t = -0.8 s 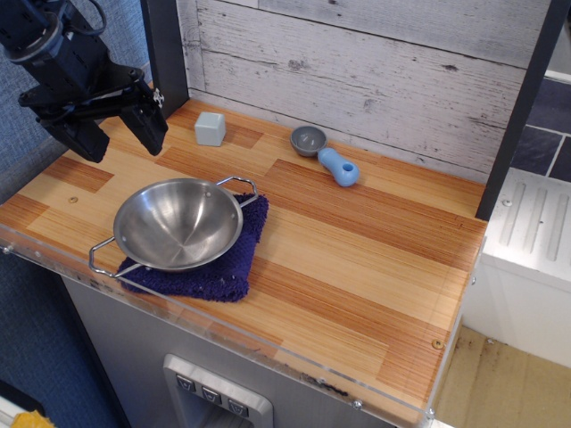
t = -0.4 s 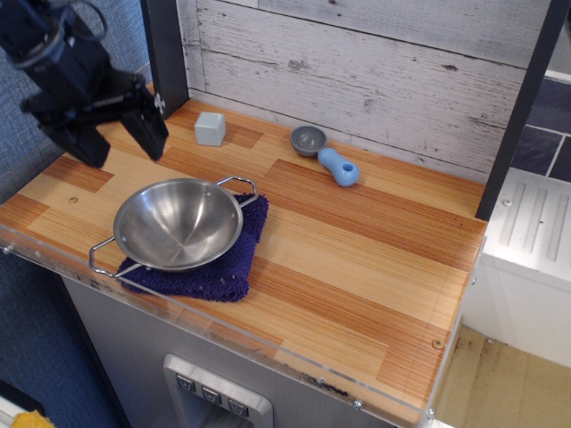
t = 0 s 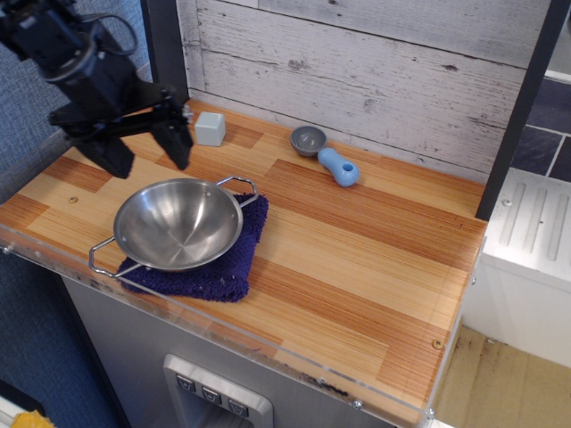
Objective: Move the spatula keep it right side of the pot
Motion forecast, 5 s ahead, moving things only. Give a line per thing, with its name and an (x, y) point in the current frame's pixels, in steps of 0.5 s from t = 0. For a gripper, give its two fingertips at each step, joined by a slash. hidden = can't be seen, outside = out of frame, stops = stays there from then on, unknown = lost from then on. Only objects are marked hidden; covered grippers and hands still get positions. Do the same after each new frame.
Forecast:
gray scoop with blue handle: (325, 155) (325, 155) (325, 155) (325, 155) (325, 155) (325, 156) (326, 157) (323, 139) (327, 120) (335, 180) (317, 239)
black robot gripper: (123, 176)/(183, 168) (178, 169)/(239, 161) (234, 163)/(296, 154) (289, 156)/(352, 147) (313, 171)/(376, 163) (316, 182)/(364, 175) (318, 187)/(355, 182) (313, 169)/(348, 165) (315, 157)/(355, 152) (320, 223)/(367, 224) (298, 284)/(344, 290)

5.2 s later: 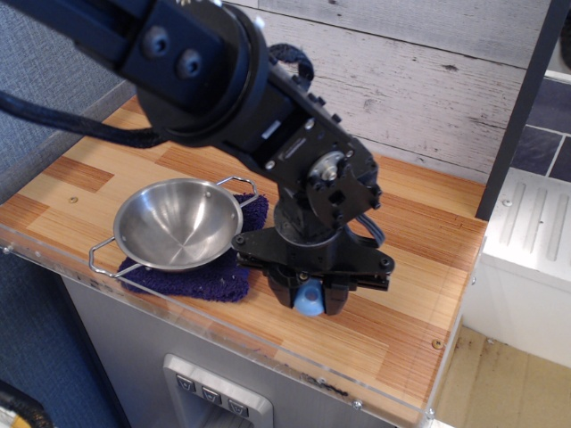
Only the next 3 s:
gray scoop with blue handle: (308, 259) (297, 270) stops
black robot gripper: (287, 305)/(332, 313) (278, 309)/(320, 319) (262, 305)/(331, 322) (265, 263)/(345, 278) (269, 233)/(356, 245) stops

